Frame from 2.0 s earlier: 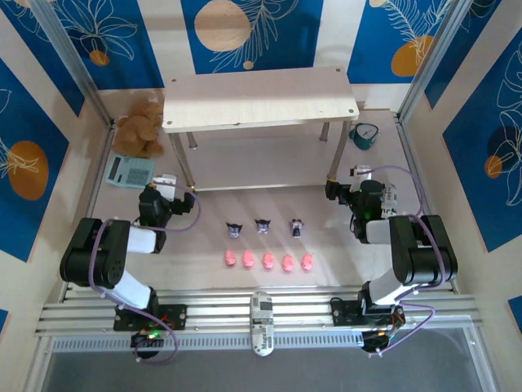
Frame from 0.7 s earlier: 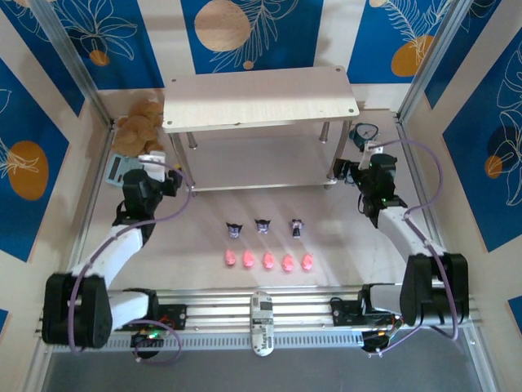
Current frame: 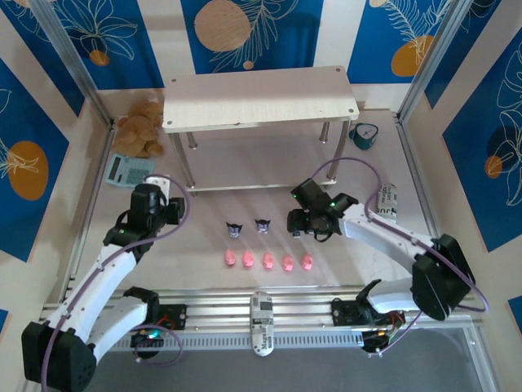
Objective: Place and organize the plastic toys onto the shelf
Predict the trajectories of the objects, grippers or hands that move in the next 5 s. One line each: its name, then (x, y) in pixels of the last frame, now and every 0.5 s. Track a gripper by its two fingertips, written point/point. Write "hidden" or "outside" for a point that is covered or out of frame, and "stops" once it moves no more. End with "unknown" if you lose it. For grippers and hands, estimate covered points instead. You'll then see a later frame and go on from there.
small dark doll figurine: (296, 228) (296, 228) (297, 227) (297, 225) (298, 210) (299, 185) hidden hidden hidden hidden hidden
robot's right gripper: (294, 224)/(313, 225) (292, 227)/(308, 228) (293, 226)/(303, 226) (295, 225)/(301, 225) (296, 203)/(302, 202) (300, 182)/(306, 182) (298, 170)/(303, 169) (295, 166)/(300, 165) (294, 165)/(302, 164) stops

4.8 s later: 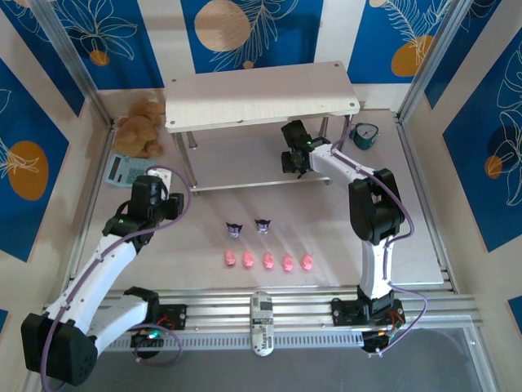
black-eared purple figurine: (263, 226) (263, 226) (263, 226) (263, 226) (263, 226) (263, 226) (263, 226) (264, 219) (265, 206) (266, 182) (265, 173)
robot's right gripper: (290, 165)/(304, 163) (293, 169)/(308, 167) (273, 221)/(291, 218) (256, 230)/(277, 228) (255, 225)/(276, 225) (251, 223)/(271, 224) (254, 222)/(271, 222) (256, 222)/(269, 222) (258, 203)/(270, 201) (257, 176)/(270, 174) (258, 172)/(270, 170)

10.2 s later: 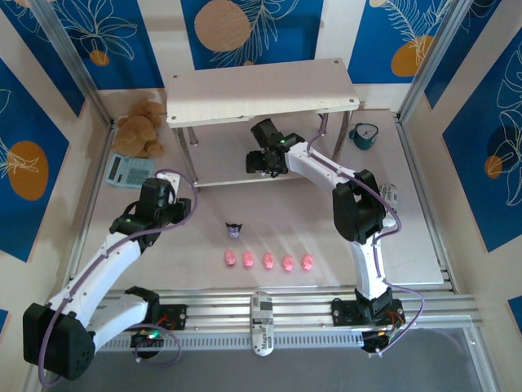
robot's left gripper: (170, 201)/(185, 203) (170, 201)/(186, 203) (170, 201)/(186, 203) (170, 201)/(186, 203) (170, 201)/(186, 203) (170, 201)/(186, 203) (170, 201)/(186, 203) (197, 216)/(211, 220) (210, 229)/(225, 233) (216, 228)/(235, 233) (220, 229)/(239, 235)
robot's right gripper: (254, 167)/(275, 166) (254, 169)/(275, 168) (249, 170)/(270, 170) (248, 170)/(269, 171) (245, 170)/(266, 172) (243, 172)/(264, 174) (248, 174)/(269, 177) (277, 164)/(300, 166) (294, 174)/(316, 178) stops

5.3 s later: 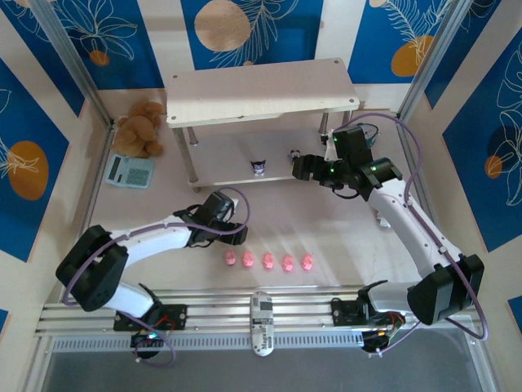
robot's left gripper: (224, 228)/(243, 234) (228, 229)/(244, 234) (230, 226)/(240, 229) (223, 188)/(233, 190) (219, 176)/(229, 178) (221, 172)/(230, 174) (220, 171)/(230, 174) (221, 170)/(230, 172) stops

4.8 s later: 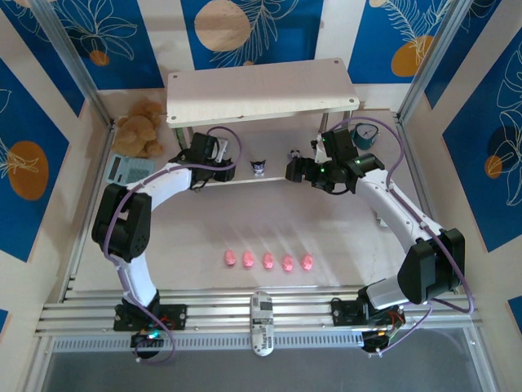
robot's left gripper: (219, 167)/(231, 170) (219, 167)/(231, 170) (217, 164)/(230, 167) (216, 162)/(229, 164) (212, 157)/(227, 160) (207, 161)/(221, 164) (193, 210)/(203, 212) (188, 221)/(198, 223) (187, 222)/(197, 223) (184, 224)/(195, 225) (183, 224)/(194, 225)
robot's right gripper: (289, 175)/(309, 180) (288, 174)/(308, 179) (288, 174)/(308, 179) (288, 174)/(309, 179) (287, 175)/(308, 179) (289, 175)/(311, 178) (287, 172)/(308, 172) (285, 161)/(304, 161) (289, 157)/(305, 157) stops

